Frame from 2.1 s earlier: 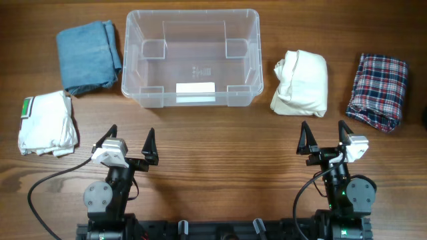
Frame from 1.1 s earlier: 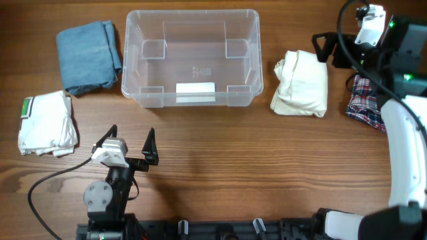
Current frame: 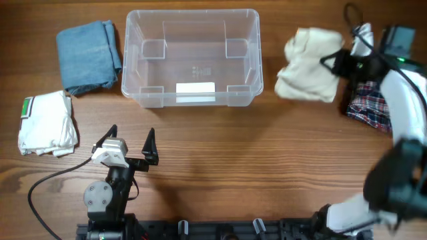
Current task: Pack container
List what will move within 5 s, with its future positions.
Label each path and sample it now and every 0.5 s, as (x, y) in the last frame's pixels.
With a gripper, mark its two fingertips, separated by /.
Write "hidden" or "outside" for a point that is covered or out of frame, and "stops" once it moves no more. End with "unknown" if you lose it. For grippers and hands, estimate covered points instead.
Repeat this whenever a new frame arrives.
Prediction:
cream folded cloth: (310, 65) (229, 58) (167, 54) (176, 60) stops
plaid folded cloth: (378, 92) (378, 92) (378, 92) (378, 92) (378, 92) (378, 92) (378, 92) (378, 92) (377, 92) (371, 89) (341, 76)
robot's right gripper: (326, 58)/(329, 59) (182, 38)/(187, 37) (173, 49)/(179, 48) (176, 55)/(196, 49) (186, 60)/(205, 54) (174, 65)/(191, 61) (178, 61)/(197, 57) (367, 43)/(402, 58) (376, 89)/(402, 105) (378, 93)/(394, 105) (341, 39)/(343, 41)

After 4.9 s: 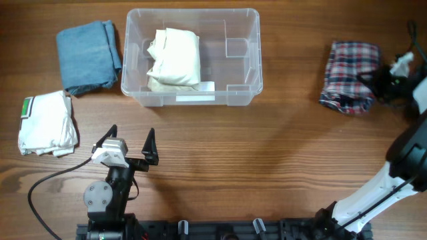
plaid folded cloth: (350, 77) (305, 71) (261, 64) (225, 59) stops
black rolled garment: hidden hidden hidden (426, 117) (426, 117) (426, 117) (426, 117) (337, 52) (254, 41) (227, 53) (228, 55)
robot's right gripper: (353, 72)/(355, 74) (224, 20)/(228, 21) (228, 45)/(233, 47) (240, 35)/(264, 40) outside outside outside (372, 11)/(374, 13) (238, 41)/(240, 43) (230, 54)/(249, 61) (231, 53)/(231, 53)

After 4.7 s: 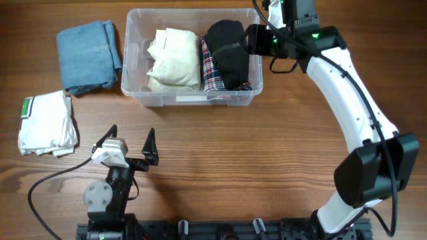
blue folded denim: (88, 57) (88, 57) (88, 57) (88, 57) (88, 57) (88, 57) (88, 57) (93, 52) (72, 38) (107, 23) (161, 30)
robot's left gripper: (115, 125)/(151, 128) (115, 125)/(151, 128) (115, 125)/(151, 128) (119, 125)/(154, 129) (99, 78)/(135, 71) (41, 56)/(59, 35) (50, 70)/(70, 52) (63, 72)/(80, 59) (80, 53)/(80, 52) outside (148, 17)/(149, 16)
robot's right gripper: (241, 41)/(255, 42) (236, 65)/(236, 65) (320, 17)/(352, 33) (372, 31)/(399, 56) stops

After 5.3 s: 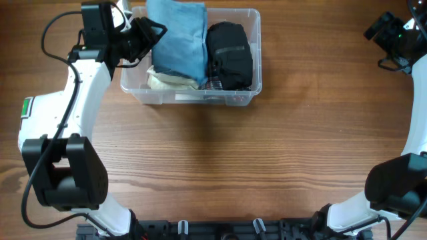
blue folded denim: (177, 41) (173, 47) (171, 48) stops
white garment with green label: (47, 124) (47, 124) (47, 124) (47, 124) (47, 124) (48, 124) (71, 62) (128, 32) (150, 44) (167, 53) (167, 53)
robot's left gripper: (157, 36)/(167, 26) (155, 17)/(170, 15) (169, 50)/(185, 49) (57, 101)/(85, 90) (60, 127)/(82, 118) (60, 124)/(74, 119) (72, 76)/(73, 76) (142, 14)/(142, 14) (145, 47)/(148, 46) (172, 33)/(203, 28) (100, 66)/(151, 73)

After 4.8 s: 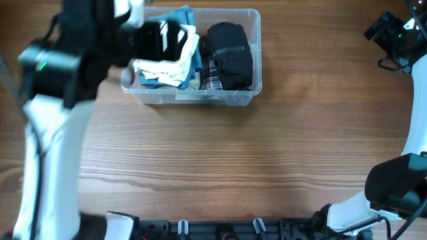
robot's left gripper: (140, 35)/(183, 41) (43, 92)/(99, 89) (109, 124)/(147, 127) stops
robot's right gripper: (371, 32)/(399, 56) (371, 32)/(399, 56) (371, 32)/(399, 56) (371, 32)/(399, 56) (371, 32)/(399, 56) (348, 15)/(393, 26) (301, 119)/(343, 106) (296, 129)/(333, 120) stops

